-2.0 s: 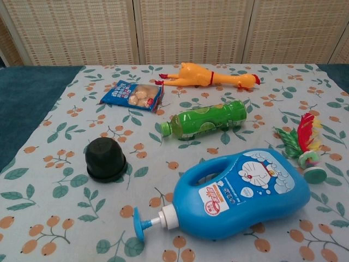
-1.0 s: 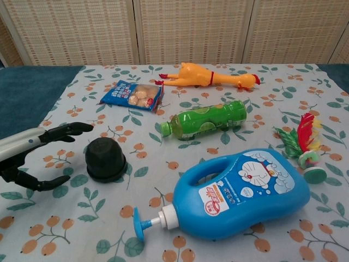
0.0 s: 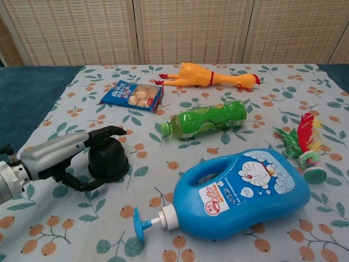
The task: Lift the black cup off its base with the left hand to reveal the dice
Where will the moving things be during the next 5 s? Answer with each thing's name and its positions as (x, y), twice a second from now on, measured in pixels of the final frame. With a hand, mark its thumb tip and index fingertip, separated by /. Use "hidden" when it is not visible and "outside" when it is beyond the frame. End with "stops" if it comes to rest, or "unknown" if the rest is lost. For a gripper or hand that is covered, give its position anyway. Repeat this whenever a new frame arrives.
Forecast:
black dice cup: (107, 157) (106, 158) (106, 158) (106, 158) (106, 159) (108, 158) (110, 157) (111, 158) (107, 158) (100, 149) (89, 134)
black round base: (109, 166) (108, 166) (108, 166) (108, 166) (108, 167) (110, 167) (112, 166) (113, 166) (109, 166) (103, 158) (94, 143)
left robot hand: (105, 181)/(127, 133) (100, 180)/(122, 132) (94, 176)/(114, 127) (96, 177)/(114, 128) (100, 180)/(118, 130) (104, 181)/(121, 130) (107, 180)/(123, 129) (108, 180)/(123, 132) (101, 178)/(120, 137) (93, 169)/(114, 126) (81, 154)/(103, 110)

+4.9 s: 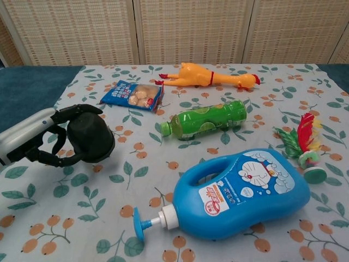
black dice cup: (90, 136) (87, 124) (95, 114) (89, 144) (95, 99) (86, 141) (90, 153) (95, 150) (95, 150) (95, 149) (94, 145)
black round base: (94, 145) (92, 134) (100, 126) (92, 153) (100, 111) (88, 150) (92, 160) (98, 158) (98, 158) (98, 158) (97, 154)
left robot hand: (82, 156)/(103, 112) (76, 145)/(101, 100) (85, 134)/(110, 89) (79, 162)/(104, 122) (86, 119)/(110, 73) (76, 159)/(100, 120) (81, 169)/(102, 130) (82, 159)/(103, 113) (92, 163)/(116, 115) (94, 165)/(118, 129) (92, 158)/(112, 133)

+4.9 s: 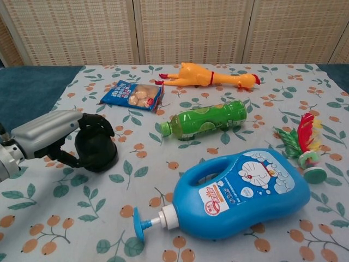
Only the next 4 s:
black dice cup: (95, 148) (88, 133) (91, 145) (94, 150) (95, 148) (94, 149) (89, 133) (49, 134) (45, 147)
black round base: (99, 157) (92, 143) (94, 154) (97, 159) stops
white die: hidden (92, 150) (95, 163) hidden (97, 166) stops
white die: hidden (99, 146) (102, 160) (104, 166) stops
left robot hand: (94, 161)/(113, 136) (85, 145)/(105, 120) (90, 158)/(109, 133) (93, 165)/(113, 141) (92, 166)/(118, 122) (91, 163)/(115, 132) (86, 146)/(108, 119) (45, 147)/(69, 121) (41, 157)/(65, 110)

